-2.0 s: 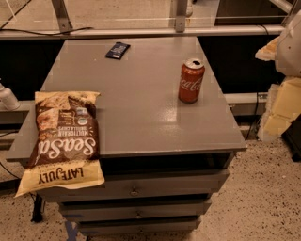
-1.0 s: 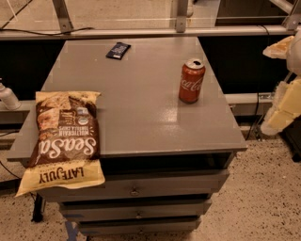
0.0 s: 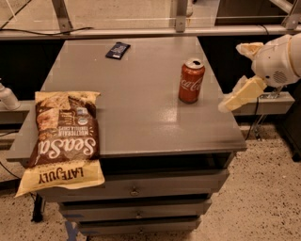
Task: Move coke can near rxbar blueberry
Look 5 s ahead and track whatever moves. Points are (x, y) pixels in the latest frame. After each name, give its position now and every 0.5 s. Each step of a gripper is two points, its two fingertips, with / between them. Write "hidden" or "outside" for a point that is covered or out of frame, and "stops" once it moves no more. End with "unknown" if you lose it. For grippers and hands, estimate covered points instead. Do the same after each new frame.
red coke can: (191, 81) (191, 81) (191, 81) (191, 81) (189, 78) (187, 73) (186, 66) (182, 62) (170, 58) (159, 56) (159, 56)
robot gripper with yellow fingers: (222, 108)/(238, 48) (207, 105)/(227, 55) (194, 102)/(217, 61) (181, 97)/(202, 66) (174, 87)/(184, 71) (172, 80)/(182, 67) (173, 73)/(182, 60) (170, 70)/(178, 57) (158, 66)/(166, 53) (148, 63)/(155, 51) (148, 64)/(155, 51)

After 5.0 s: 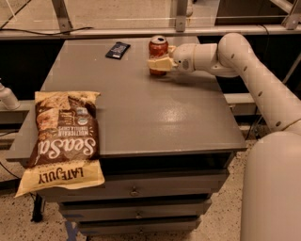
red coke can: (159, 56) (156, 49) (153, 37) (155, 31) (151, 31) (145, 34) (138, 39) (132, 40) stops
robot gripper with yellow fingers: (148, 64)/(155, 51) (145, 57)/(152, 44) (143, 47)/(149, 33) (144, 41)/(150, 28) (141, 40)/(147, 27) (134, 41)/(141, 30) (127, 45)/(135, 34) (122, 46)/(129, 36) (121, 45)/(129, 36) (120, 45)/(128, 35) (119, 47)/(131, 35)

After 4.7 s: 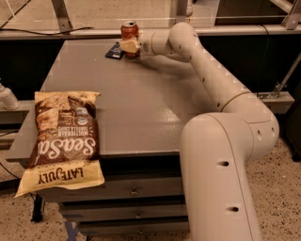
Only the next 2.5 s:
robot gripper with yellow fingers: (120, 45)/(128, 35) (119, 48)/(132, 34) (117, 51)/(136, 33) (120, 53)/(143, 32) (132, 48)/(157, 25) (151, 37)/(179, 7)

